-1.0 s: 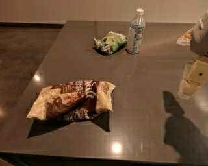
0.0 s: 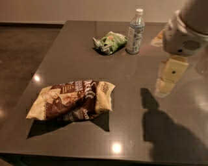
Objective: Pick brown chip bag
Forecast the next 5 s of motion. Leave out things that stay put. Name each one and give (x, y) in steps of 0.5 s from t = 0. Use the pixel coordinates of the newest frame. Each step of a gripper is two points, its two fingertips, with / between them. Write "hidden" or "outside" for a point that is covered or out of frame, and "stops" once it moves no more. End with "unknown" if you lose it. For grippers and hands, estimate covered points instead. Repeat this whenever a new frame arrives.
brown chip bag: (73, 101) (73, 101) (73, 101) (73, 101) (73, 101) (73, 101) (73, 101) (73, 101) (75, 98) (82, 79) (83, 63)
robot gripper: (160, 96)/(152, 44) (139, 99)/(130, 49) (120, 106)/(109, 57) (106, 112)/(96, 65) (92, 119)/(83, 73) (89, 117)/(82, 78) (87, 116)/(82, 83) (86, 112)/(82, 88) (87, 102)/(85, 92) (93, 80)/(91, 72) (97, 62)/(94, 55)

